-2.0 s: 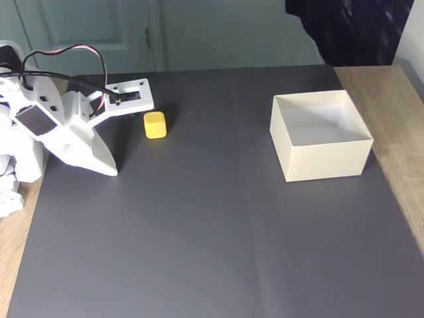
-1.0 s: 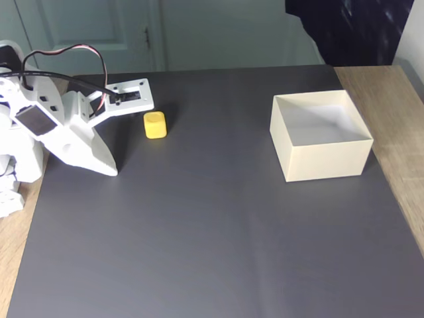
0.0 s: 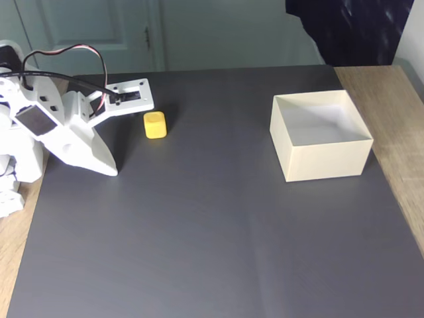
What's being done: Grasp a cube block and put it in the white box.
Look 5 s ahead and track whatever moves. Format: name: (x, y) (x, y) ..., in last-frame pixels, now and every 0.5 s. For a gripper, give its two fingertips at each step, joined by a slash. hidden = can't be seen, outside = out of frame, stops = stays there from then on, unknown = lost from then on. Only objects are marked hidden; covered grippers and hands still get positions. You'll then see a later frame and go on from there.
white robot gripper: (115, 174)/(116, 170) (115, 174)/(116, 170) (115, 174)/(116, 170) (115, 174)/(116, 170) (116, 170)/(116, 166) (131, 145)/(130, 140) (158, 119)/(154, 111) (159, 130)/(146, 105) (166, 137)/(153, 109) (166, 136)/(156, 111) (166, 134)/(160, 118)

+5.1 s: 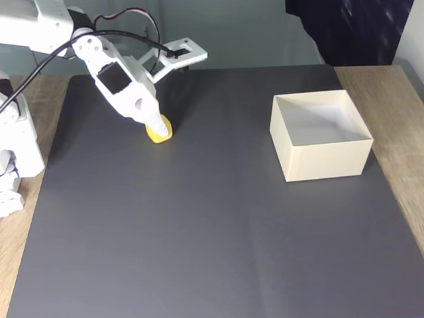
yellow cube: (159, 129) (164, 117) (211, 60) (294, 13) (313, 46) (332, 78) (310, 143) (309, 153) stops
white robot gripper: (166, 134)/(161, 120) (170, 122)/(165, 108) (217, 65)/(209, 51) (299, 18)/(293, 6) (318, 52)/(311, 38) (338, 86)/(329, 70) (330, 94)/(321, 69) (307, 85)/(304, 73) (251, 73)/(249, 68) (189, 100)/(189, 96) (159, 122)/(158, 118)

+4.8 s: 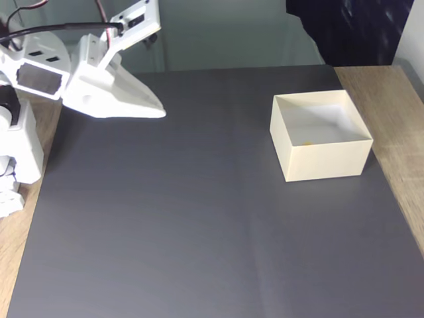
white robot gripper: (164, 115)/(163, 111) (150, 135)/(150, 131) (132, 163)/(132, 159) (110, 181)/(111, 176) stops

